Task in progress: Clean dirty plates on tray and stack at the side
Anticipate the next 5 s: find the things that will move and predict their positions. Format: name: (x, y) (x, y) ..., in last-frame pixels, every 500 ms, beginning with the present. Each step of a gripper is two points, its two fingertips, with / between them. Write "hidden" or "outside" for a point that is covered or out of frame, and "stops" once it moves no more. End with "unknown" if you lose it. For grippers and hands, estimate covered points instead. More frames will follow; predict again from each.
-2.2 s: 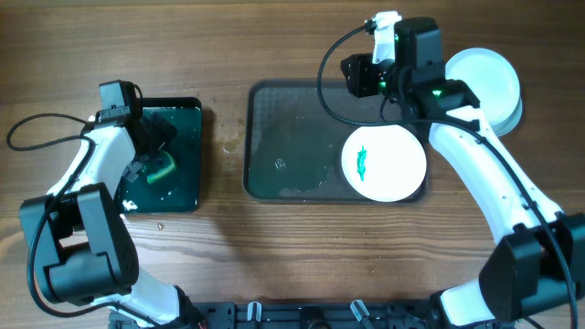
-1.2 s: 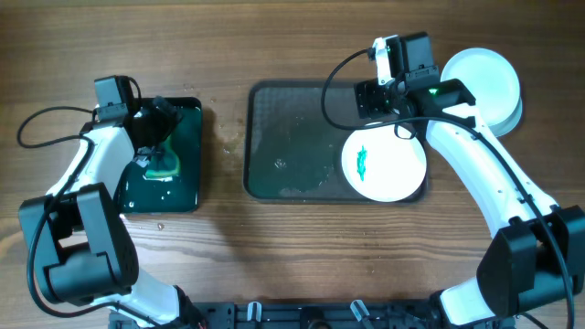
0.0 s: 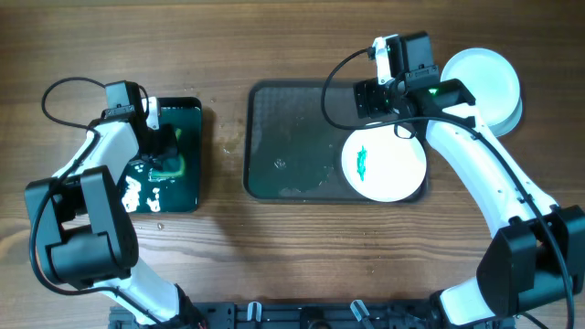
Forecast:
white plate with green stain: (384, 163) (384, 163) (384, 163) (380, 162) (365, 161) (357, 159) (345, 141) (325, 135) (315, 138) stops
green and yellow sponge: (168, 155) (162, 146) (165, 150) (165, 150) (164, 148) (164, 147) (161, 137) (181, 130) (254, 121) (316, 128) (309, 137)
robot's left gripper: (160, 151)/(174, 149) (156, 136)/(157, 136) (160, 140)/(160, 140) (160, 139)/(160, 139) (159, 136)/(159, 135) (159, 135)/(159, 135) (153, 126)/(154, 126) (168, 128)/(169, 128) (266, 113)/(267, 113) (324, 116)/(325, 116) (295, 125)/(295, 125)
robot's right gripper: (359, 94)/(397, 84) (365, 102)/(402, 92) (406, 131)/(432, 120) (398, 150)/(415, 141) (378, 154)/(400, 152) (389, 166)/(398, 166) (381, 141)/(381, 141) (366, 129)/(366, 129) (351, 131)/(351, 131) stops

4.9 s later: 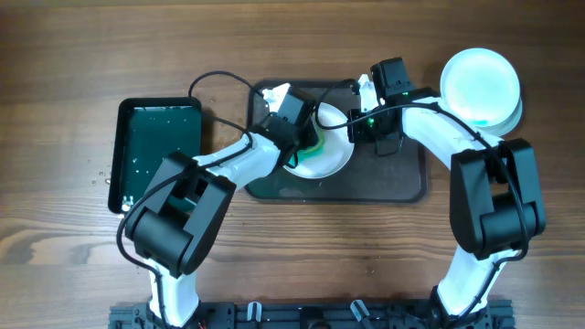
green and yellow sponge: (308, 138) (314, 135) (310, 149) (292, 131) (308, 141) (289, 127) (291, 124) (293, 122) (286, 115) (295, 109) (282, 94)
robot's left gripper: (301, 126)/(301, 126) (293, 111)/(294, 111) (304, 144)/(304, 143) (293, 122)/(293, 122) (308, 130)/(309, 130) (276, 105)/(276, 105) (307, 109)/(307, 109) (281, 103)/(281, 103) (272, 84)/(272, 84) (303, 103)/(304, 103) (283, 99)/(283, 99)

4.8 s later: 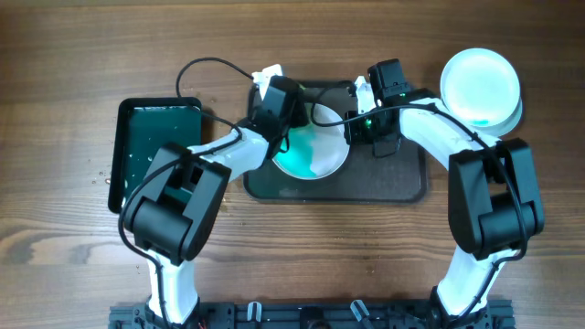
white plate with green stain: (310, 141) (309, 141) (318, 130) (317, 131) (319, 114) (321, 107) (322, 100) (353, 79) (442, 87) (483, 101) (483, 101)
green and yellow sponge: (290, 106) (271, 77) (189, 131) (172, 148) (172, 152) (170, 150) (167, 148) stops
robot's left gripper: (293, 100)/(293, 100) (269, 72)/(269, 72) (177, 120)/(177, 120) (162, 137)/(162, 137) (151, 149)/(181, 122) (138, 131)/(170, 101) stops
robot's right gripper: (346, 136)/(347, 136) (346, 136)/(347, 136) (355, 114)/(356, 114) (349, 106)/(349, 105) (347, 84)/(347, 84) (324, 66)/(324, 66) (324, 77)/(325, 77) (385, 54)/(386, 54) (534, 88)/(535, 89) (512, 89)/(523, 104) (485, 90)/(512, 123)

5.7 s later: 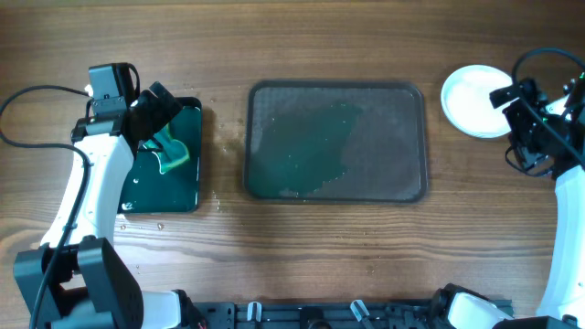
robot's left gripper: (138, 131)/(170, 101) (138, 131)/(170, 102) (138, 131)/(170, 102) (138, 131)/(170, 102) (138, 131)/(170, 102) (138, 131)/(170, 102) (138, 131)/(170, 102) (145, 140)/(183, 115) (151, 184)/(193, 168) (156, 182)/(197, 173) (152, 176)/(194, 170)
robot's right gripper: (494, 93)/(514, 136) (432, 111)/(493, 92) (408, 164)/(466, 138) (418, 167)/(474, 155) (422, 169)/(473, 167) stops

